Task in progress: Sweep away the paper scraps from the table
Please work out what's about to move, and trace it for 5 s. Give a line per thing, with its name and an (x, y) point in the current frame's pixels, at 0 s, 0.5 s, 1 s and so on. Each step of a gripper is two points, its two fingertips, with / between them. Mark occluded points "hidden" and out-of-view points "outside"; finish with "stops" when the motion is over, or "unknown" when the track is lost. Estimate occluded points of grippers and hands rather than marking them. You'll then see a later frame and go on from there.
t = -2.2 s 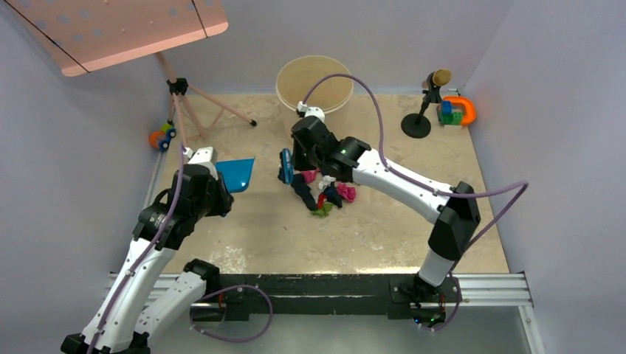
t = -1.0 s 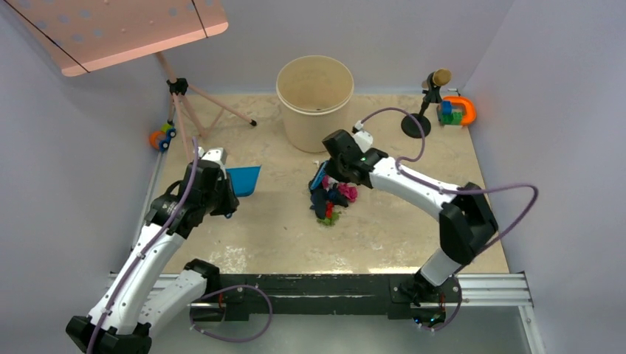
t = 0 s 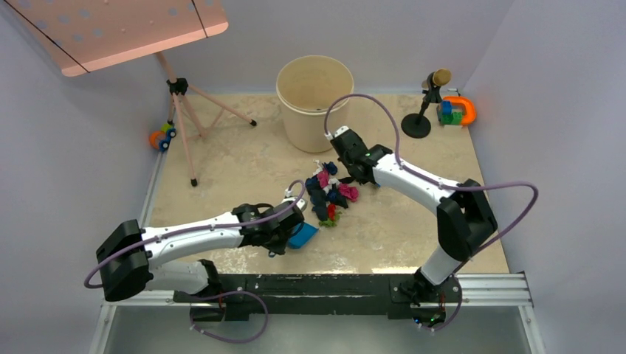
blue dustpan: (299, 236) (310, 234) (322, 226) (323, 218) (323, 209) (323, 201) (325, 169) (326, 122) (332, 86) stops
blue hand brush: (353, 171) (358, 183) (338, 196) (349, 190) (363, 181) (377, 172) (383, 173) (384, 176) stops
magenta paper scrap: (348, 193) (348, 193) (337, 209) (334, 204) (332, 197) (330, 190) (330, 156) (331, 108) (335, 72) (332, 81) hidden
green paper scrap: (329, 221) (331, 219) (330, 224) (326, 219) (321, 214) (317, 209) (319, 178) (324, 132) (328, 96) (328, 99) hidden
red paper scrap: (331, 211) (331, 210) (327, 219) (323, 215) (318, 211) (313, 207) (313, 176) (317, 131) (321, 96) (322, 99) (317, 92)
long dark paper scrap: (319, 203) (320, 205) (315, 209) (316, 206) (317, 202) (317, 199) (318, 167) (322, 121) (325, 86) (324, 92) (317, 84)
dark crumpled paper scrap: (336, 198) (336, 199) (331, 213) (329, 210) (326, 205) (324, 200) (326, 169) (329, 122) (332, 86) (330, 91) (322, 83)
white paper scrap: (332, 183) (330, 184) (317, 190) (315, 190) stops
robot's left gripper: (278, 245)/(283, 248) (288, 243)/(293, 246) (300, 235)/(304, 238) (298, 228)/(302, 231) (300, 221)/(304, 224) (297, 213)/(302, 216) (298, 183)/(304, 186) (301, 139)/(308, 142) (308, 105)/(314, 107) (317, 116)/(322, 116) (321, 111)/(324, 108)
robot's right gripper: (367, 169)/(368, 168) (354, 179)/(355, 178) (334, 195)/(335, 194) (331, 209)/(332, 208) (354, 187)/(355, 186) (383, 172)/(384, 171) (389, 174)/(390, 174) (390, 177)/(391, 177) stops

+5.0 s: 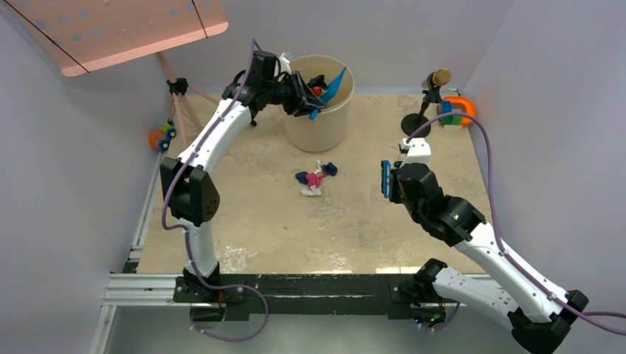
blue dustpan: (332, 90) (328, 66) (321, 63) (295, 88) (248, 126) (237, 164) (248, 173) (248, 172) (226, 162) (219, 159) (233, 164)
blue hand brush: (387, 179) (387, 179) (371, 173) (353, 178) (332, 180) (309, 178) (320, 178) (322, 167) (332, 159) (348, 158) (337, 164)
pink paper scrap with tail: (315, 180) (315, 180) (315, 180) (315, 180) (315, 180) (315, 180) (330, 181) (335, 182) stops
white paper scrap: (311, 192) (311, 192) (311, 192) (311, 192) (311, 192) (311, 192) (324, 193) stops
navy paper scrap: (302, 178) (302, 178) (302, 178) (302, 178) (302, 178) (302, 178) (318, 182) (324, 183) stops
robot's left gripper: (321, 110)/(324, 106) (324, 89)/(325, 84) (314, 87)/(316, 84) (295, 108)/(301, 107) (233, 150)/(240, 151) (223, 194)/(229, 195) (238, 196)/(243, 197) (237, 197)/(243, 198) (225, 190)/(231, 190) (224, 190)/(227, 192) (231, 197)/(236, 197)
robot's right gripper: (393, 180)/(394, 179) (393, 180)/(394, 179) (379, 175)/(380, 175) (366, 176)/(367, 176) (342, 179)/(343, 179) (309, 168)/(310, 168) (331, 177)/(332, 178) (330, 164)/(331, 164) (343, 158)/(344, 159) (362, 158)/(363, 159) (356, 162)/(357, 163)

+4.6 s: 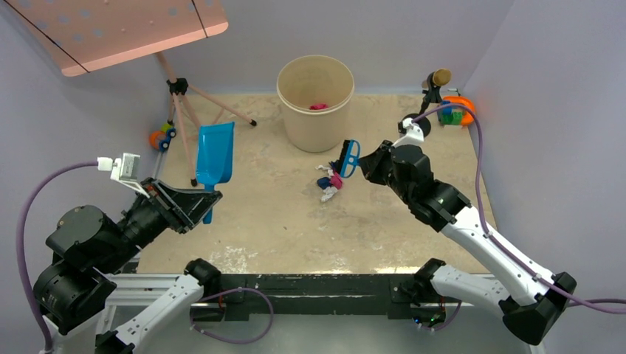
blue dustpan: (214, 157) (238, 165) (260, 173) (268, 181) (281, 193) (295, 211) (303, 212) (305, 214) (306, 217) (310, 217) (313, 215)
blue hand brush: (349, 158) (334, 166) (321, 173) (325, 178) (338, 162) (357, 151) (343, 165) (339, 167) (347, 168) (351, 179) (345, 181)
pink paper scrap with tail: (335, 182) (335, 182) (336, 182) (341, 187) (344, 187) (344, 187) (344, 188) (341, 193) (341, 193) (341, 193) (337, 195)
navy paper scrap: (324, 183) (324, 183) (324, 183) (326, 183) (327, 183) (327, 183) (326, 185) (323, 194) stops
small navy paper scrap: (335, 168) (335, 168) (336, 168) (340, 167) (341, 167) (341, 168) (337, 171) (327, 180) stops
robot's left gripper: (217, 190)/(221, 191) (236, 201)/(241, 201) (254, 198)/(260, 198) (261, 202)/(266, 203) (271, 214)/(276, 215) (275, 227)/(280, 229) (282, 225)/(287, 228) (283, 225)/(287, 228) (284, 232)/(288, 235) (289, 225)/(293, 229) (291, 224)/(295, 227)
robot's right gripper: (361, 160)/(362, 160) (350, 165)/(351, 166) (329, 169)/(330, 170) (330, 173)/(331, 173) (350, 154)/(351, 155) (358, 149)/(359, 148) (339, 165)/(339, 164) (335, 163)/(336, 162) (351, 165)/(352, 164) (348, 173)/(349, 172) (340, 177)/(341, 177)

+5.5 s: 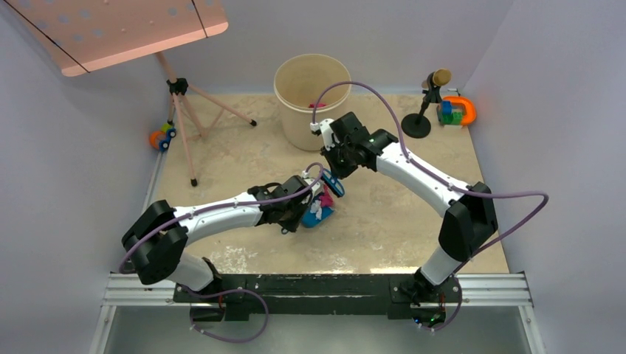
blue dustpan: (314, 213) (310, 213) (309, 213) (310, 212) (311, 212) (315, 211) (318, 210) (318, 209) (318, 207) (318, 203) (329, 159)
blue hand brush: (333, 182) (335, 166) (341, 174) (350, 184) (355, 194) (340, 191) (332, 187) (336, 182) (339, 177) (353, 165) (375, 157)
pink paper scrap with tail: (327, 199) (327, 199) (328, 201) (330, 204) (330, 206) (326, 204) (324, 202) (323, 201) (323, 199) (323, 196) (335, 154)
white paper scrap: (316, 208) (314, 208) (311, 211) (309, 213) (309, 216) (311, 216) (312, 216) (312, 214) (312, 212) (312, 209) (323, 171)
navy paper scrap: (313, 200) (310, 200) (308, 204) (306, 207) (306, 209) (308, 209) (310, 208) (310, 206) (311, 205) (311, 201) (320, 161)
small navy paper scrap: (320, 191) (318, 194) (316, 198) (315, 203) (315, 207) (316, 205) (317, 203) (316, 202) (316, 201) (316, 199) (323, 155)
robot's left gripper: (292, 223)/(297, 226) (289, 226)/(294, 229) (287, 222)/(291, 224) (289, 219)/(293, 222) (291, 225)/(296, 228) (292, 225)/(297, 228) (295, 222)/(299, 225) (295, 221)/(299, 224) (296, 219)/(300, 222) (294, 215)/(298, 218) (304, 191)/(309, 194)
robot's right gripper: (335, 174)/(336, 173) (334, 162)/(335, 161) (313, 178)/(313, 177) (337, 157)/(338, 156) (360, 188)/(361, 187) (338, 183)/(339, 182) (342, 178)/(343, 178) (350, 169)/(351, 169) (330, 180)/(331, 179) (356, 160)/(357, 160) (381, 155)/(382, 155)

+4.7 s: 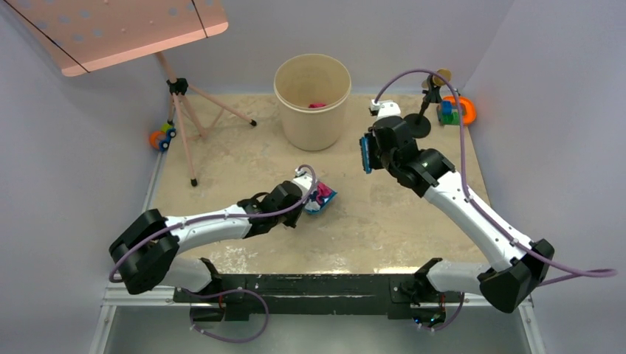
blue dustpan: (318, 199) (336, 130) (330, 136) (327, 116) (326, 95) (325, 82) (321, 70) (316, 63) (316, 60) (313, 61) (298, 81)
blue hand brush: (367, 154) (380, 160) (386, 160) (387, 162) (387, 163) (387, 164) (386, 165) (382, 166) (360, 163) (332, 158) (333, 165)
pink paper scrap with tail: (323, 192) (343, 127) hidden hidden (324, 164) stops
white paper scrap: (312, 205) (331, 146) (322, 144) (320, 122) (319, 101) (317, 87) (317, 80) hidden hidden hidden hidden
navy paper scrap: (311, 198) (326, 136) (327, 130) (324, 108) (321, 87) (319, 79) (318, 75) hidden hidden hidden hidden
small navy paper scrap: (315, 197) (329, 125) (334, 128) (332, 107) (330, 87) (325, 73) (323, 66) hidden hidden hidden hidden
robot's left gripper: (295, 210)/(299, 214) (317, 157)/(322, 160) (305, 150)/(310, 153) (302, 130)/(307, 134) (306, 113)/(311, 114) (317, 106)/(320, 103) (319, 85)/(321, 80) (317, 85)/(317, 79) (317, 82)/(316, 76) (317, 80)/(317, 74) (293, 101)/(296, 98)
robot's right gripper: (371, 152)/(372, 152) (384, 159)/(386, 159) (391, 158)/(393, 158) (393, 160)/(394, 160) (393, 161)/(395, 161) (392, 162)/(394, 162) (392, 163)/(393, 163) (391, 163)/(393, 163) (366, 166)/(368, 166) (343, 153)/(344, 154) (342, 162)/(342, 163)

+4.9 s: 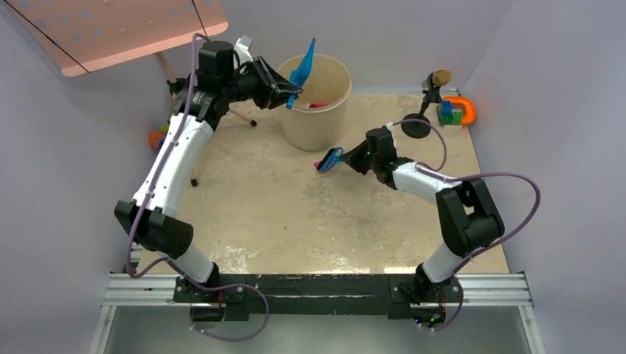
blue dustpan: (302, 69) (289, 122) (293, 191) (311, 211) (316, 212) (321, 208) (325, 168) (335, 102) (333, 71) (324, 65) (293, 132)
blue hand brush: (331, 160) (342, 170) (364, 154) (373, 173) (343, 183) (341, 180) (380, 159) (395, 156) (392, 158) (386, 160) (373, 169)
pink paper scrap with tail: (322, 164) (330, 182) (342, 195) (341, 195) (332, 200) (319, 210) (324, 174) (331, 106) hidden hidden hidden
robot's left gripper: (299, 94)/(302, 90) (277, 150)/(283, 149) (276, 212)/(281, 214) (287, 221)/(292, 225) (293, 218)/(297, 222) (296, 217)/(300, 221) (302, 189)/(307, 192) (319, 108)/(324, 109) (328, 83)/(328, 77) (325, 81)/(324, 75) (283, 158)/(288, 158)
robot's right gripper: (342, 158)/(343, 159) (354, 180)/(355, 181) (376, 141)/(377, 141) (371, 168)/(372, 168) (340, 178)/(341, 177) (342, 174)/(343, 174) (397, 147)/(399, 147) (402, 154)/(403, 154) (404, 155)/(406, 155) (399, 157)/(400, 157) (382, 167)/(383, 167)

